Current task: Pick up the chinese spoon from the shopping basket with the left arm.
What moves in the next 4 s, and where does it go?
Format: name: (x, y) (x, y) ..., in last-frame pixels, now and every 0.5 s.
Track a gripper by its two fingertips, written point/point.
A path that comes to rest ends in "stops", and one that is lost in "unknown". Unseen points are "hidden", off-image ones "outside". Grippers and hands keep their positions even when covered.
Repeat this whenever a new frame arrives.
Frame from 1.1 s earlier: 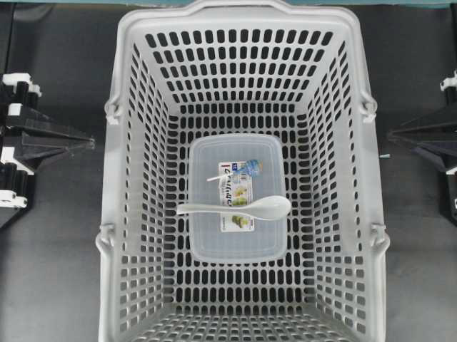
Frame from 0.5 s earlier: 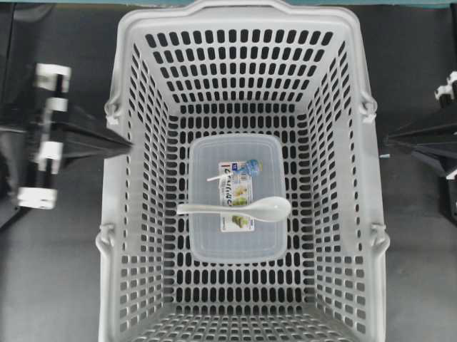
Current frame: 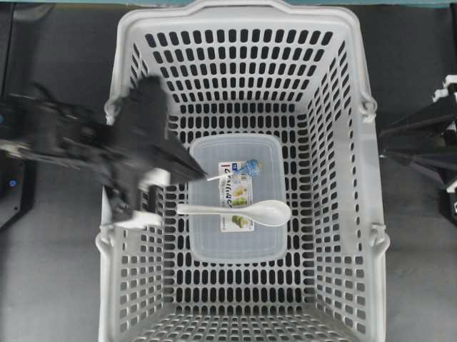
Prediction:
white chinese spoon: (241, 212) (241, 212) (241, 212) (243, 208) (246, 199) (252, 189) (253, 186) stops
robot's left gripper: (204, 174)/(204, 179) (229, 169)/(225, 222) (237, 187)/(233, 235) (236, 207)/(235, 218) (243, 192)/(242, 205) (248, 176)/(248, 191) stops

